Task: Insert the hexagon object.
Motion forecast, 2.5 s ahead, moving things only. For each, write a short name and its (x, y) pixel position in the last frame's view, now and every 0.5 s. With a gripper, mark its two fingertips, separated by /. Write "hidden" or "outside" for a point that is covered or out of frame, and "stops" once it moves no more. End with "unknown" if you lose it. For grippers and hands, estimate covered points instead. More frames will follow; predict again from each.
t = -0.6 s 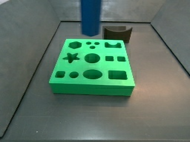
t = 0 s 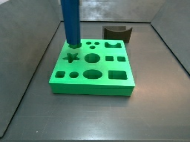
blue hexagonal peg: (71, 20) (71, 21) (70, 23) (70, 24) (71, 24) (69, 31)
robot gripper: (61, 5)/(80, 5) (60, 8)/(79, 8) (60, 12)/(78, 11) (60, 14)/(77, 13) (61, 15)/(78, 15) (60, 25)/(76, 24)

